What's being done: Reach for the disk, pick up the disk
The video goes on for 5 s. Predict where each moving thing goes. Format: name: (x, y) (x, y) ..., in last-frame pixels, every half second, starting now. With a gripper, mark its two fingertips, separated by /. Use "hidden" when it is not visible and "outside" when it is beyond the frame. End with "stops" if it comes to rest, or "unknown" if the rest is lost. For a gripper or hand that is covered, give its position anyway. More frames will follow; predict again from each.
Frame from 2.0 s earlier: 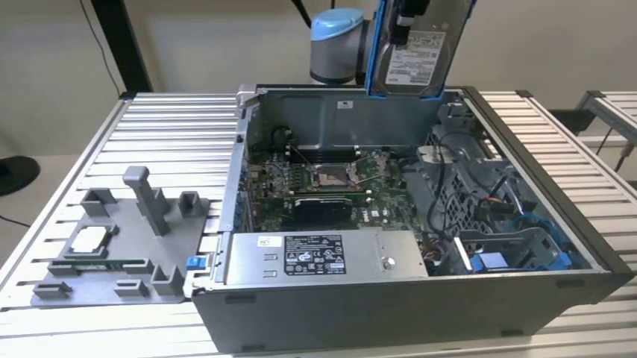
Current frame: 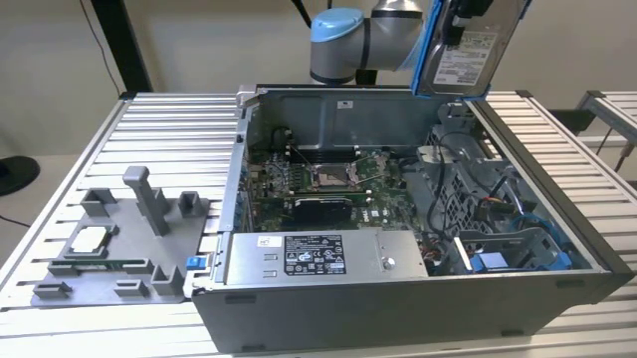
hard disk in blue caddy: (468, 42) (468, 42) (469, 42) (469, 42) (470, 42) (473, 43) (476, 45) (479, 47) (483, 50) (487, 53) (492, 56)
black robot gripper: (451, 45)/(447, 37) (451, 45)/(447, 37) (452, 45)/(448, 37) (452, 45)/(448, 37) (453, 45)/(449, 37) (456, 47)/(452, 39) (459, 49)/(455, 41) (462, 52)/(458, 44) (465, 55)/(461, 47) (469, 58)/(464, 50) (473, 62)/(468, 53)

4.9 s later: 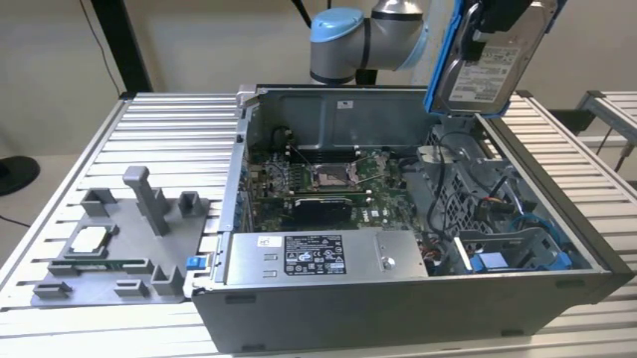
hard disk in blue caddy: (491, 56) (496, 59) (501, 63) (506, 66) (511, 70) (514, 72) (520, 77) (527, 82) (532, 86) (538, 90) (543, 94)
black robot gripper: (472, 61)/(467, 52) (477, 66)/(472, 57) (482, 70)/(476, 61) (487, 75)/(481, 66) (492, 79)/(486, 70) (495, 82)/(489, 72) (500, 87)/(494, 77) (507, 93)/(500, 84) (511, 98)/(504, 88) (516, 103)/(509, 92) (521, 108)/(514, 97)

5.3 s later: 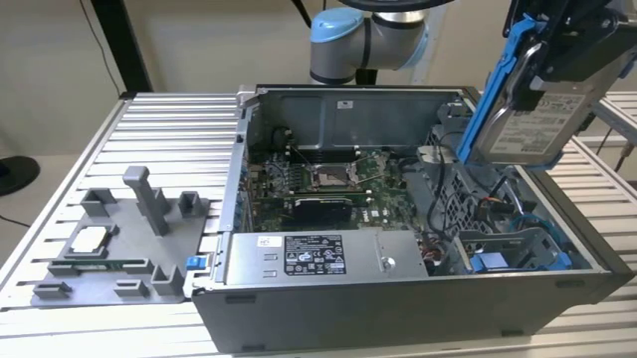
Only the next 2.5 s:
hard disk in blue caddy: (546, 96) (552, 101) (558, 107) (565, 112) (573, 119) (581, 126)
black robot gripper: (524, 110)/(517, 99) (529, 116)/(522, 105) (536, 122)/(528, 111) (542, 129)/(535, 117) (550, 138)/(542, 125) (558, 146)/(549, 133)

